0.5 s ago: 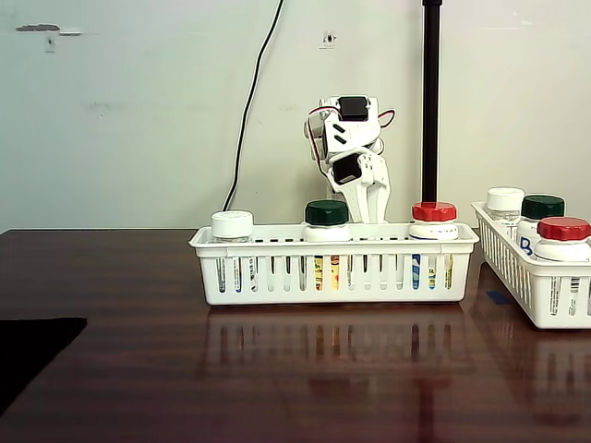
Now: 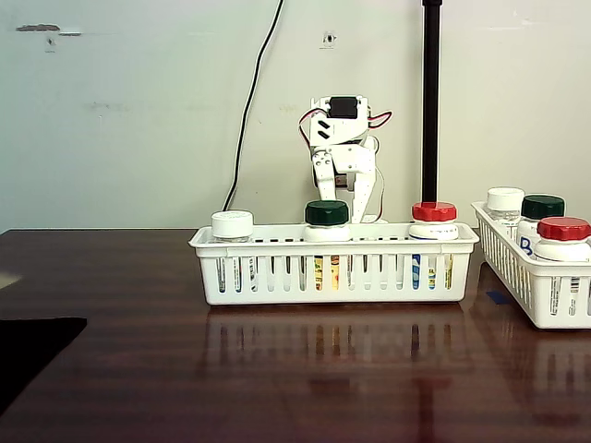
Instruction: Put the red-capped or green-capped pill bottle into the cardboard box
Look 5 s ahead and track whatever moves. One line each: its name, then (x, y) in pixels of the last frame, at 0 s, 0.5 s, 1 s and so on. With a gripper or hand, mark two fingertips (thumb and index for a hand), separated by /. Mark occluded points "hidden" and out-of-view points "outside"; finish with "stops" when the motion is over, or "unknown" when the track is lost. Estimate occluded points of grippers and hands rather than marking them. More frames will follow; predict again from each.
red-capped white pill bottle: (432, 249) (432, 249) (432, 249) (432, 249) (432, 249) (432, 249) (432, 249) (429, 249) (426, 249) (414, 246) (412, 207)
green-capped white pill bottle: (539, 241) (539, 241) (539, 241) (539, 241) (539, 241) (539, 241) (539, 241) (539, 241) (539, 241) (513, 70) (264, 236)
cardboard box labelled JOHN: (6, 280) (150, 298) (294, 316) (323, 319) (323, 319) (323, 319) (323, 319) (323, 319) (323, 319) (323, 319) (295, 308)
white robot gripper: (336, 224)/(355, 223) (337, 218)/(353, 218) (339, 212)/(352, 212) (339, 191)/(370, 191) (339, 166)/(392, 165) (389, 159)/(441, 160) (412, 189)/(464, 188) (409, 211)/(461, 208) (403, 229)/(455, 224) (392, 230)/(442, 222) (392, 187)/(440, 184)
human hand: outside outside (98, 263)/(46, 297) outside outside outside outside outside (547, 215)/(573, 204) (503, 46)/(530, 31) (263, 202)/(304, 198)

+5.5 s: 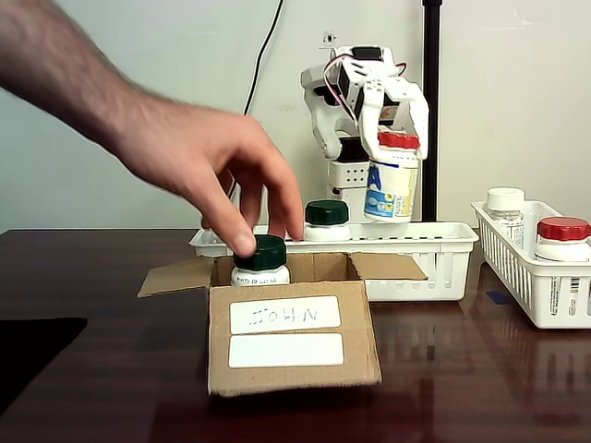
red-capped white pill bottle: (392, 177) (367, 167) (346, 177) (335, 221) (329, 256) (321, 278) (318, 284) hidden hidden hidden hidden
cardboard box labelled JOHN: (289, 320) (289, 320) (289, 320) (289, 320) (290, 320) (290, 320) (290, 320) (226, 316) (118, 309) (11, 301) (4, 301)
white robot gripper: (376, 159)/(423, 159) (346, 147)/(398, 148) (320, 156)/(379, 158) (309, 197)/(370, 200) (304, 225)/(367, 228) (331, 213)/(365, 214) (335, 182)/(348, 183) (338, 196)/(351, 196) (348, 214)/(365, 212) (359, 231)/(378, 229) (372, 233)/(383, 231)

